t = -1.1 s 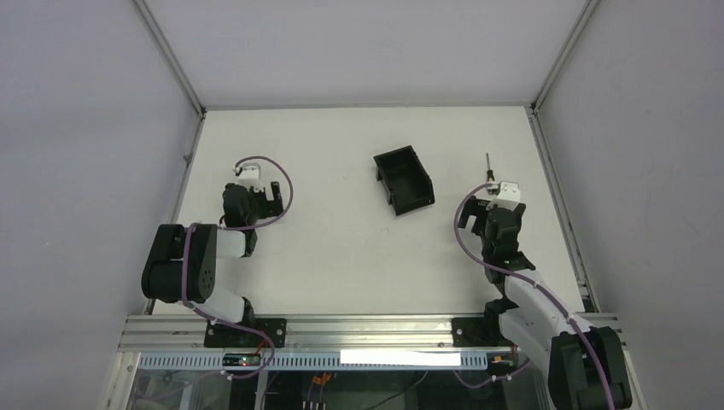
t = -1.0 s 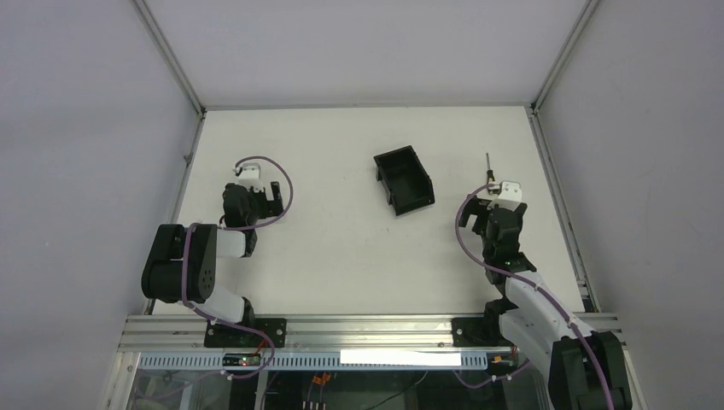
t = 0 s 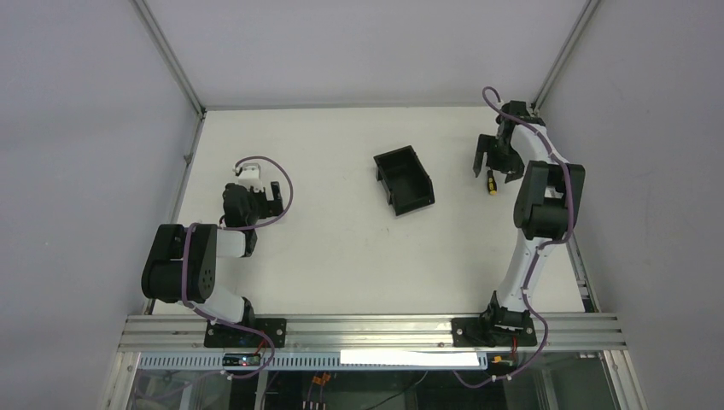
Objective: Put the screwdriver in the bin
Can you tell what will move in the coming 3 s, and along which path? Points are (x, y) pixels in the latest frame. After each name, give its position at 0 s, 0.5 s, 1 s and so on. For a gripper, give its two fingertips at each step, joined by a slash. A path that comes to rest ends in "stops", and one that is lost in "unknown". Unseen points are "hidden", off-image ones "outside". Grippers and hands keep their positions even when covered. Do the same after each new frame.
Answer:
black and yellow screwdriver: (490, 174) (490, 165) (496, 139) (442, 149) (408, 178) (404, 187) (403, 189)
right gripper: (476, 176)/(506, 182) (485, 176)/(495, 179) (491, 154)/(499, 156) (445, 165)/(453, 164) (414, 188)/(421, 184) (429, 180)/(441, 179) (466, 158)/(486, 163)

